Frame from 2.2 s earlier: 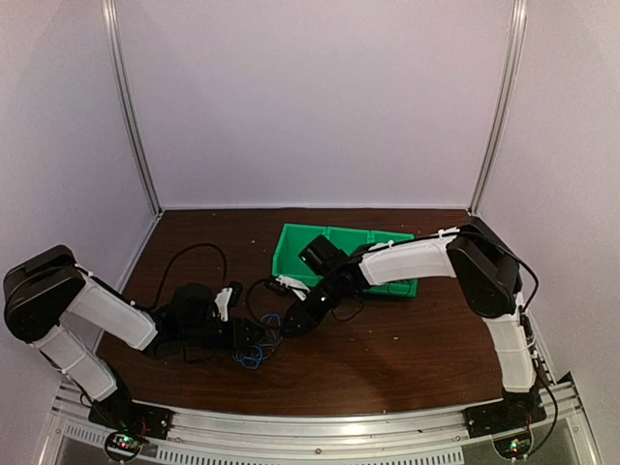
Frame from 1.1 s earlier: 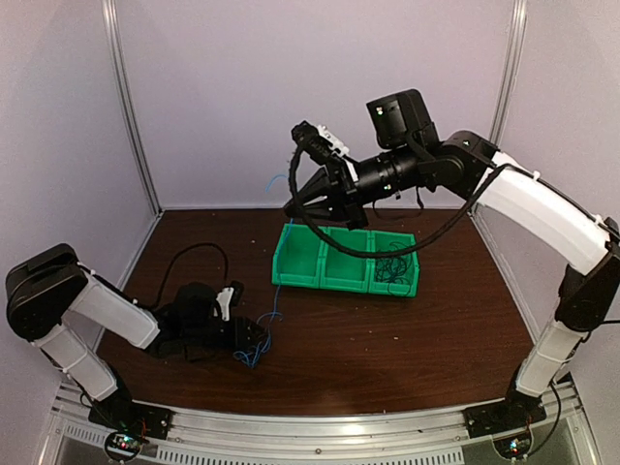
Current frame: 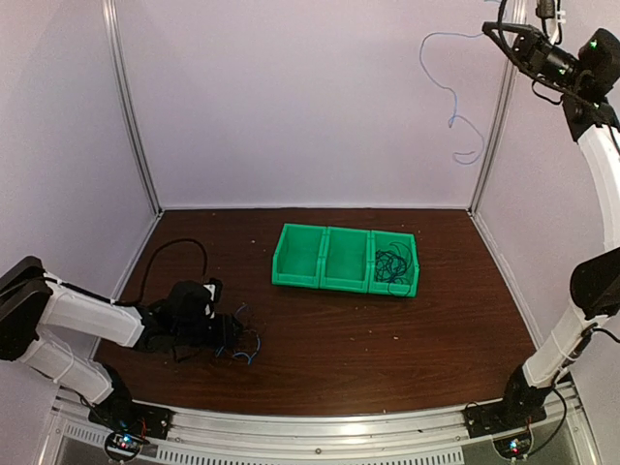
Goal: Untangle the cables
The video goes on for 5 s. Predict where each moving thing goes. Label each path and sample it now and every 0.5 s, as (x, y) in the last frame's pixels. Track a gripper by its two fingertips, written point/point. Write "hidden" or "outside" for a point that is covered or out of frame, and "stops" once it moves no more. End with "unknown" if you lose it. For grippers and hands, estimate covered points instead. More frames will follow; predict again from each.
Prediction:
long blue cable: (452, 99) (444, 141) (415, 164) (389, 165) (368, 178) (356, 203) (350, 228) (346, 247) (343, 264) stops
robot's left gripper: (224, 328)/(242, 328) (215, 329)/(238, 330) (208, 312)/(237, 314) (202, 309)/(232, 312) (201, 308)/(231, 311) (201, 309)/(231, 312) (199, 313)/(229, 317) (200, 313)/(229, 317) (200, 314)/(230, 318) (199, 311)/(229, 314) (201, 319)/(232, 321)
robot's right gripper: (482, 26)/(482, 26) (483, 58)/(483, 58) (424, 101)/(424, 101) (403, 100)/(403, 100) (386, 109)/(386, 109) (373, 139)/(373, 139) (359, 199)/(359, 199) (342, 256)/(342, 256) (351, 249)/(351, 249) (348, 260)/(352, 253) (362, 220)/(372, 206)

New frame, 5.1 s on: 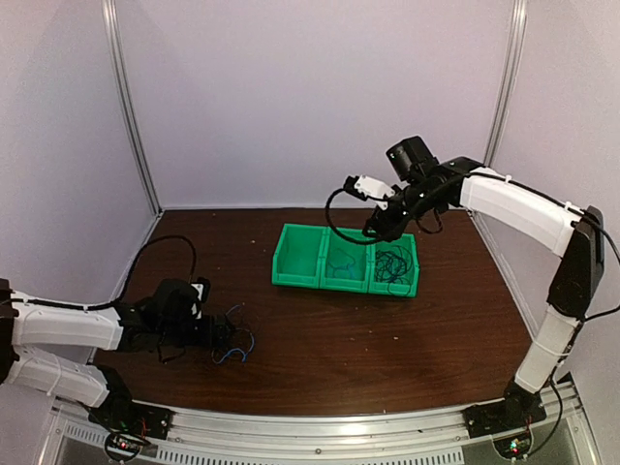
short blue cable: (235, 346) (244, 347) (245, 348) (245, 349) (255, 346) (262, 342) (251, 342) (234, 344) (221, 344) (218, 342) (215, 341)
thin black cable: (234, 336) (242, 335) (244, 334) (246, 333) (257, 315) (266, 280) (312, 224) (370, 162) (402, 129) (370, 155) (330, 181)
thin black cable: (234, 339) (242, 338) (244, 338) (246, 337) (255, 330) (268, 318) (313, 301) (369, 283) (403, 276) (396, 289) (389, 295)
robot's left gripper: (205, 328)/(234, 329) (231, 331)/(254, 332) (203, 313)/(231, 314) (203, 316)/(231, 319) (244, 295)/(261, 307) (275, 287)/(284, 293) (276, 298)/(285, 303) (260, 322)/(267, 324) (238, 323)/(245, 325) (266, 281)/(286, 293) (330, 222)/(348, 234)
robot's right gripper: (364, 234)/(373, 220) (324, 285)/(327, 273) (272, 322)/(276, 311) (269, 320)/(269, 320) (260, 277)/(260, 277) (260, 242)/(260, 242) (338, 112)/(338, 112) (411, 49)/(411, 49) (438, 38)/(438, 38) (404, 61)/(404, 61) (353, 118)/(353, 118)

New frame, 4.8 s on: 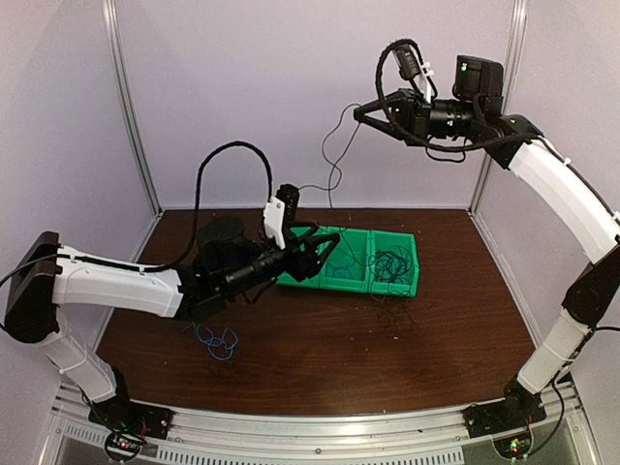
thin black cable: (331, 179) (327, 184) (325, 224) (311, 252) (298, 259) (289, 259) (279, 246) (248, 181) (276, 157) (288, 152) (283, 169)
thin black cable: (389, 295) (389, 295) (383, 299) (341, 317) (321, 322) (316, 324) (313, 322) (318, 315) (334, 310) (344, 309) (347, 310)
robot's left gripper: (318, 226)/(339, 238) (345, 235)/(347, 236) (319, 230)/(320, 230) (292, 223)/(293, 224) (275, 224)/(275, 225) (266, 232)/(266, 232) (254, 225)/(255, 225) (185, 110)/(186, 110) (222, 72)/(223, 72) (253, 96)/(254, 96) (272, 116)/(273, 116)
robot's right gripper: (356, 114)/(356, 114) (353, 122)/(353, 122) (363, 195)/(363, 184) (371, 303)/(374, 286) (336, 310)/(338, 297) (317, 320)/(320, 308) (309, 322)/(311, 319) (320, 319)/(320, 319) (360, 324)/(362, 318) (398, 290)/(398, 270) (413, 291)/(417, 276)

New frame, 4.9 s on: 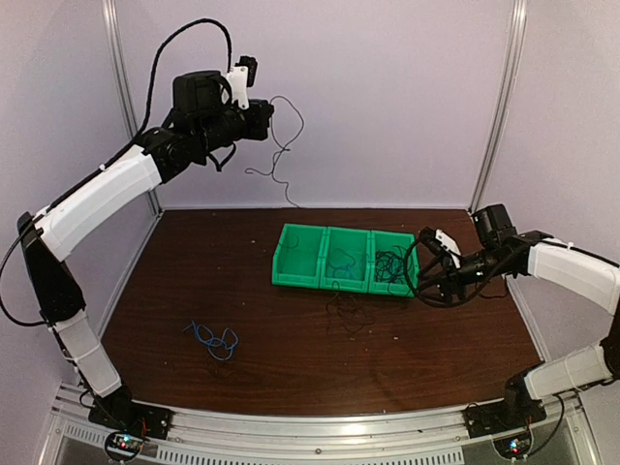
thin black cable: (281, 165) (294, 197) (301, 242) (303, 252) (304, 253) (302, 255) stops
thin black cable: (347, 310) (347, 310) (347, 310) (347, 310) (347, 310) (347, 310) (347, 310) (347, 310) (347, 310) (347, 301) (343, 271)
robot's left gripper: (272, 110)/(273, 110) (279, 141)/(279, 141) (292, 200)/(293, 200) (300, 228)/(300, 228) (323, 219)/(323, 219) (299, 238)/(300, 238) (304, 246)/(304, 246) (298, 245)/(311, 244) (279, 231)/(302, 229) (273, 244)/(294, 244) (316, 271)/(333, 281)
robot's right gripper: (414, 292)/(418, 277) (412, 289)/(416, 274) (412, 293)/(416, 278) (411, 294)/(415, 279) (411, 295)/(415, 280) (411, 297)/(414, 282) (411, 297)/(414, 283) (395, 304)/(398, 288) (361, 307)/(366, 291) (355, 299)/(356, 298) (349, 228)/(349, 228)

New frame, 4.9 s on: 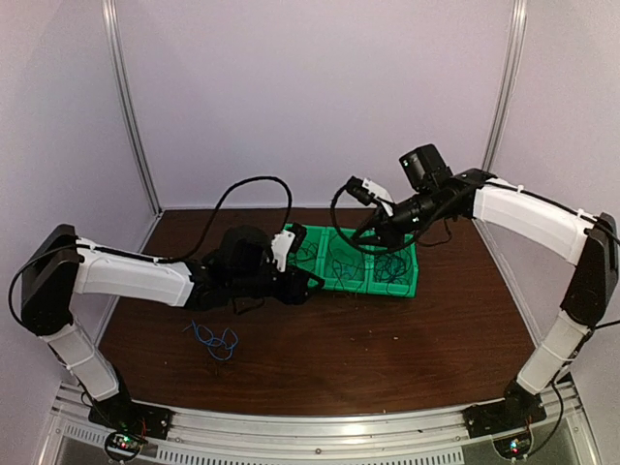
thin black cable: (346, 276) (336, 255) (339, 233) (363, 198) (367, 178) (332, 200) (312, 213) (303, 186) (302, 181) (302, 230) (300, 257)
robot's left gripper: (305, 274)/(323, 283) (336, 260)/(342, 264) (323, 264)/(324, 264) (290, 293)/(300, 295) (246, 297)/(253, 297) (257, 249)/(257, 249) (276, 217)/(277, 217) (242, 258)/(246, 257) (233, 270)/(237, 270) (226, 272)/(230, 272) (215, 276)/(220, 275)
robot's right gripper: (351, 242)/(351, 242) (343, 236)/(343, 236) (377, 170)/(377, 170) (402, 134)/(402, 134) (418, 109)/(418, 109) (355, 142)/(355, 142) (315, 176)/(315, 176) (320, 95)/(320, 95) (319, 96)/(319, 96) (312, 186)/(312, 186) (306, 222)/(306, 222)

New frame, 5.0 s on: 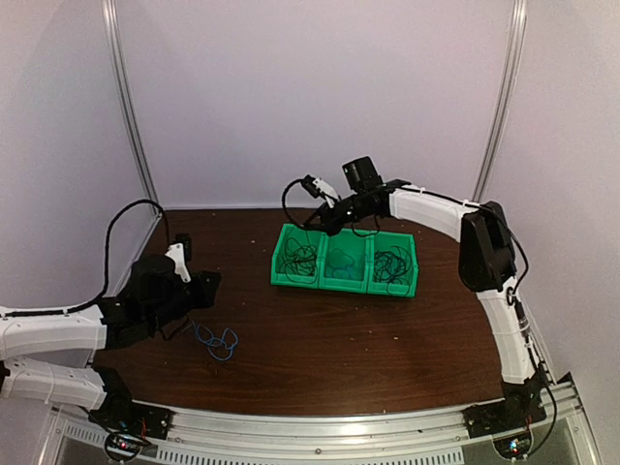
short blue cable: (215, 341) (215, 341) (215, 341) (219, 342) (218, 343) (219, 342) (223, 319) (227, 319) (303, 126) (318, 165) (316, 198)
robot's left gripper: (215, 276)/(219, 276) (207, 286)/(214, 285) (199, 306)/(216, 302) (201, 328)/(215, 324) (198, 324)/(211, 319) (193, 320)/(205, 316) (204, 339)/(218, 334) (218, 350)/(219, 350) (216, 349)/(217, 349) stops
robot's right gripper: (306, 226)/(306, 226) (303, 236)/(307, 232) (297, 230)/(304, 219) (252, 352)/(251, 341) (234, 348)/(237, 330) (229, 332)/(230, 329) (235, 295)/(235, 295) (237, 291)/(237, 291) (313, 119)/(313, 119) (341, 123)/(341, 123) (339, 175)/(339, 175)

